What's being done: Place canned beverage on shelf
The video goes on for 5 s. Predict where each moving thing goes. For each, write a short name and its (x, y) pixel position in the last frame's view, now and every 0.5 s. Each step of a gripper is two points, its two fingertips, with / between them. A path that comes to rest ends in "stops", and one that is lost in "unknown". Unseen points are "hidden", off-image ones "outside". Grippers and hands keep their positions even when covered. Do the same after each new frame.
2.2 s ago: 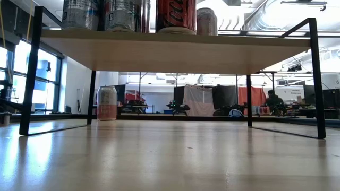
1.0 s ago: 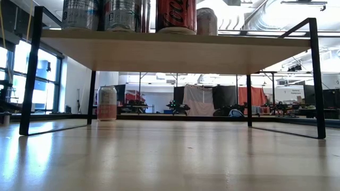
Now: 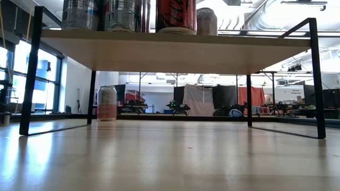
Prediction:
pink and silver can: (107, 103) (107, 103) (107, 103) (107, 103) (109, 100) (111, 93) (110, 82) hidden hidden hidden hidden
black robot gripper: outside outside (106, 79)/(123, 77) (100, 91)/(119, 90) (99, 94)/(118, 94) (102, 91)/(119, 93) (101, 82)/(118, 83) outside outside outside outside

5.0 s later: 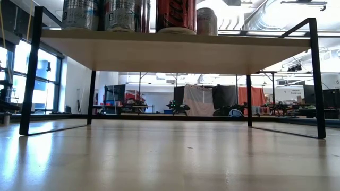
pale pink and white can: (206, 30) (204, 29) (208, 29) (206, 31) (209, 31) (213, 32) stops
black robot gripper: outside (202, 11)/(207, 10) (212, 12)/(217, 11) (199, 11)/(203, 10) outside outside outside outside outside outside outside

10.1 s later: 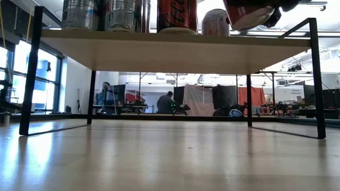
pink and silver can: (244, 0) (241, 2) (238, 5) (234, 8) (233, 9) (233, 9) (232, 9) (232, 10) (233, 9) (234, 8) (236, 7)
black robot gripper: (227, 1)/(242, 11) (224, 3)/(238, 12) (220, 4)/(234, 14) (218, 9)/(232, 18) (219, 10)/(232, 19) (218, 13)/(232, 21) (217, 16)/(233, 23) (216, 20)/(234, 26) (217, 12)/(236, 19) (222, 6)/(244, 14) outside

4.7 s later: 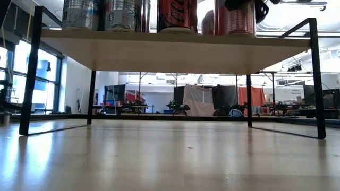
pink and silver can: (235, 7) (236, 7) (236, 7) (229, 7) (229, 8) (228, 9) (232, 11) stops
black robot gripper: (225, 5)/(250, 13) outside (252, 14)/(257, 16) outside outside outside outside outside outside outside outside

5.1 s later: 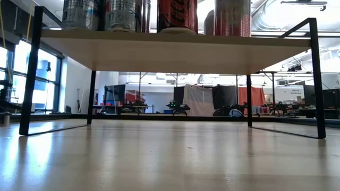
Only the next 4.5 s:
pink and silver can: (233, 12) (229, 15) (229, 15) (229, 15) (228, 15) stops

